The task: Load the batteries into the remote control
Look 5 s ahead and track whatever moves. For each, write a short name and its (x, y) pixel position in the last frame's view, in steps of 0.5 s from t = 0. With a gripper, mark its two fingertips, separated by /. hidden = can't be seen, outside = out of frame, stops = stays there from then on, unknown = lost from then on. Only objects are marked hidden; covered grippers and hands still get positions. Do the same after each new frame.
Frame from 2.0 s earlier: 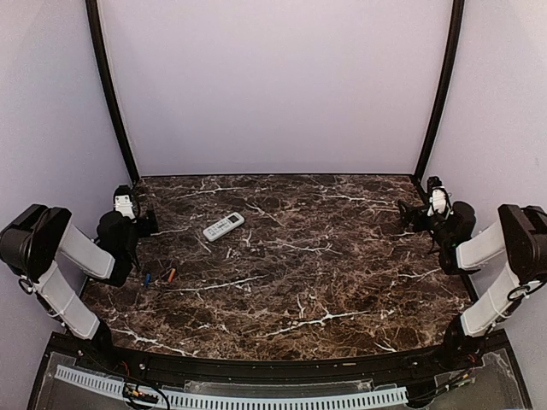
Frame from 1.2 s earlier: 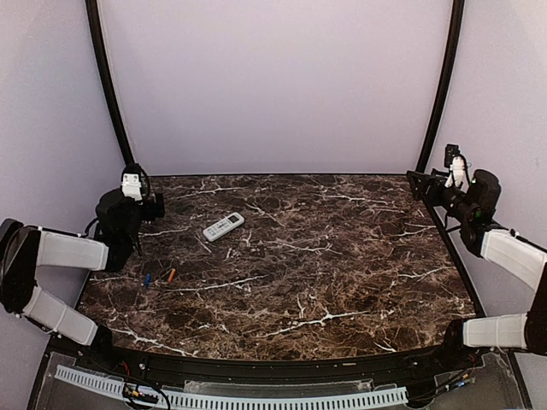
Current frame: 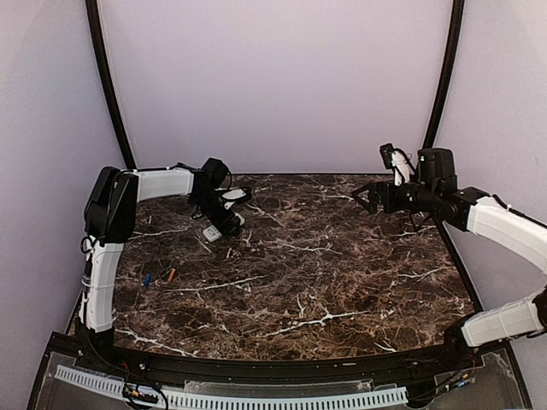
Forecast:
white remote control: (224, 227) (230, 202) (247, 146) (268, 148) (266, 143) (276, 158) (282, 155) (275, 155) (269, 156) (260, 148) (265, 137)
white battery cover: hidden hidden hidden hidden hidden hidden (296, 165) (290, 165) (284, 165) (278, 158) (286, 145)
robot's left gripper: (226, 222)/(238, 235) (229, 219)/(238, 226) (244, 112)/(249, 130) (275, 138)/(272, 162) (274, 134)/(270, 157) (249, 132)/(251, 173) (252, 156)/(261, 175) (258, 157)/(268, 163) (261, 154)/(265, 156) (244, 140)/(248, 141) (244, 125)/(245, 126)
robot's right gripper: (353, 194)/(378, 190) (340, 191)/(365, 183) (288, 198)/(295, 159) (245, 195)/(248, 156) (243, 187)/(244, 163) (263, 198)/(266, 173) (277, 182)/(287, 158) (265, 191)/(276, 169) (266, 187)/(278, 166) (287, 180)/(309, 141) (294, 184)/(307, 131)

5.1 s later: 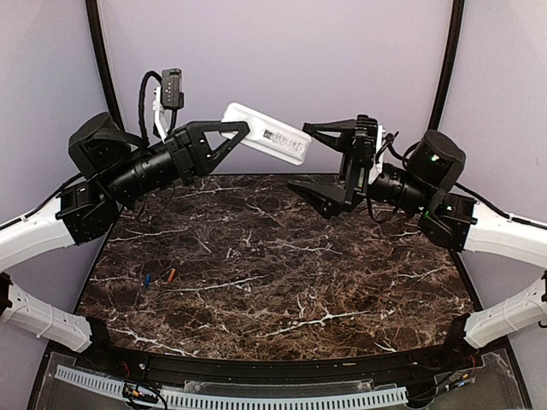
white remote control: (266, 134) (269, 136) (269, 137) (272, 143) (275, 153) (279, 166) (274, 159) (263, 136) (262, 132) (262, 132) (263, 136)
white battery cover: (288, 143) (290, 144) (291, 146) (293, 151) (296, 160) (300, 171) (296, 160) (286, 135) (285, 130) (286, 131) (286, 137)
robot's left gripper: (245, 125)/(246, 126) (250, 128)/(252, 129) (252, 130)/(254, 131) (253, 134)/(255, 135) (256, 146)/(258, 148) (259, 153)/(263, 158) (266, 168)/(268, 170) (244, 136)/(245, 140) (241, 131)/(242, 135) (242, 133)/(243, 136) (241, 137)/(241, 142)
robot's right gripper: (288, 183)/(304, 129) (273, 171)/(289, 126) (271, 159)/(284, 129) (275, 162)/(286, 135) (280, 175)/(288, 147) (286, 189)/(291, 161) (288, 191)/(293, 160) (284, 157)/(291, 132) (281, 148)/(279, 135) (279, 147)/(276, 128) (277, 139)/(276, 134)

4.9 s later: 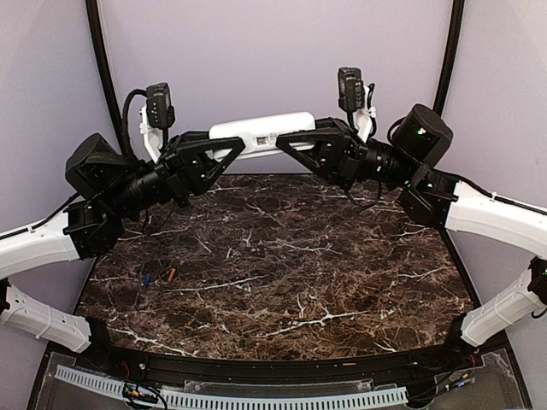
white remote control: (262, 136) (264, 142) (272, 206) (272, 209) (272, 212) (269, 213) (262, 214) (256, 215) (274, 212) (275, 207) (275, 204)
white battery cover: (286, 137) (287, 140) (288, 200) (287, 204) (286, 207) (284, 207) (273, 206) (264, 205) (281, 203) (282, 196) (283, 193)
robot's left gripper: (241, 136)/(241, 140) (216, 141)/(234, 172) (240, 176)/(254, 226) (259, 215)/(263, 244) (258, 216)/(262, 234) (263, 227)/(264, 233) (255, 221)/(259, 226) (252, 229)/(257, 232) (274, 231)/(278, 233) (273, 220)/(277, 223) (275, 220)/(279, 222)
robot's right gripper: (277, 138)/(276, 134) (274, 142)/(276, 140) (280, 205)/(281, 200) (277, 210)/(275, 203) (279, 214)/(276, 207) (279, 213)/(276, 205) (305, 216)/(309, 165) (297, 236)/(302, 183) (284, 238)/(288, 193) (277, 228)/(286, 180) (275, 223)/(286, 179)

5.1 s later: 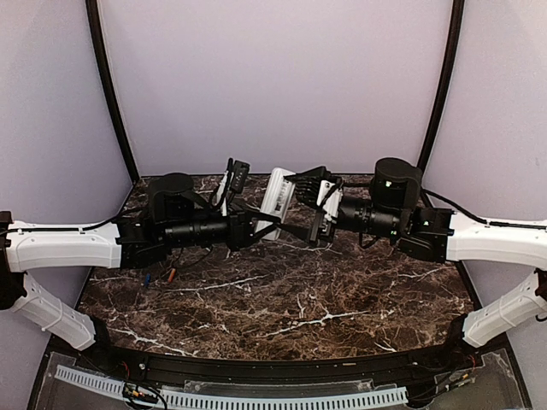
white remote control: (275, 203) (274, 204) (273, 213) (271, 218) (272, 218) (272, 217) (270, 216) (270, 218) (266, 223) (262, 231) (258, 241)
white battery cover: (283, 193) (282, 194) (281, 202) (281, 208) (282, 208) (282, 207) (280, 206) (295, 267) (300, 275) hidden (301, 275)
robot's left gripper: (275, 220)/(279, 222) (275, 220)/(279, 222) (273, 227)/(277, 229) (267, 229)/(272, 232) (269, 232)/(274, 234) (271, 232)/(275, 234) (270, 231)/(274, 233) (264, 231)/(269, 233) (260, 235)/(264, 238) (256, 247)/(260, 250) (254, 255)/(257, 259)
robot's right gripper: (275, 223)/(287, 179) (276, 220)/(286, 179) (278, 224)/(285, 189) (282, 240)/(285, 211) (282, 235)/(289, 196) (280, 233)/(287, 195) (278, 231)/(283, 196) (283, 248)/(283, 215) (292, 235)/(296, 191) (276, 257)/(260, 224) (266, 242)/(254, 229)

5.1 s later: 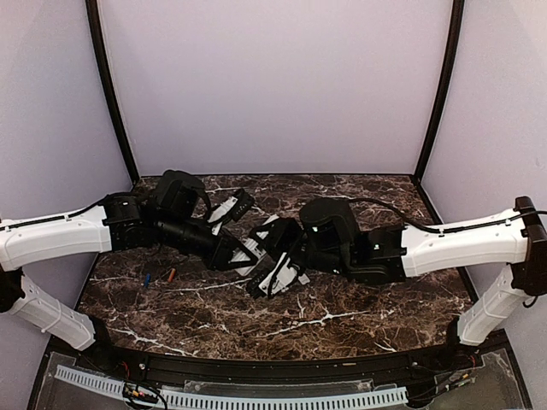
white remote control: (257, 244) (266, 260) (268, 293) (270, 321) stops
orange battery: (171, 275) (171, 275) (171, 275) (171, 275) (171, 275) (171, 275) (171, 275) hidden hidden (257, 261) hidden
robot's left gripper: (252, 258)/(256, 261) (239, 237)/(258, 255) (190, 207)/(220, 214) (172, 233)/(202, 235) (165, 238)/(196, 239) (162, 252)/(188, 251) (169, 264)/(188, 267) (162, 278)/(175, 279) (173, 279)/(175, 280) (225, 257)/(226, 258) (267, 260)/(268, 262)
robot's right gripper: (266, 245)/(254, 232) (273, 265)/(266, 245) (273, 323)/(273, 305) (273, 331)/(276, 315) (274, 341)/(278, 307) (256, 295)/(264, 251) (273, 282)/(284, 242) (281, 282)/(290, 240) (282, 270)/(292, 230) (289, 226)/(307, 202) (279, 230)/(293, 231)

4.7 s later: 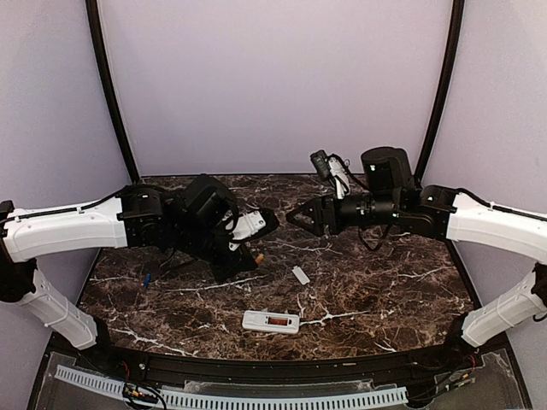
orange battery: (257, 261) hidden hidden hidden (272, 267) (276, 286) (274, 283) (276, 282) hidden hidden hidden
robot's left gripper: (253, 263)/(254, 265) (268, 256)/(269, 258) (268, 256)/(269, 259) (267, 259)/(268, 261) (268, 267)/(270, 272) (262, 284)/(266, 303) (273, 277)/(277, 295) (277, 283)/(278, 286) (273, 307)/(273, 311) (275, 317)/(275, 320) (274, 320)/(274, 324)
robot's right gripper: (288, 217)/(303, 211) (270, 250)/(283, 251) (267, 253)/(276, 254) (270, 257)/(273, 258) (275, 266)/(277, 266) (285, 286)/(287, 286) (281, 281)/(282, 281) (281, 282)/(283, 282) (305, 273)/(315, 272) (309, 281)/(320, 279) (309, 281)/(320, 278)

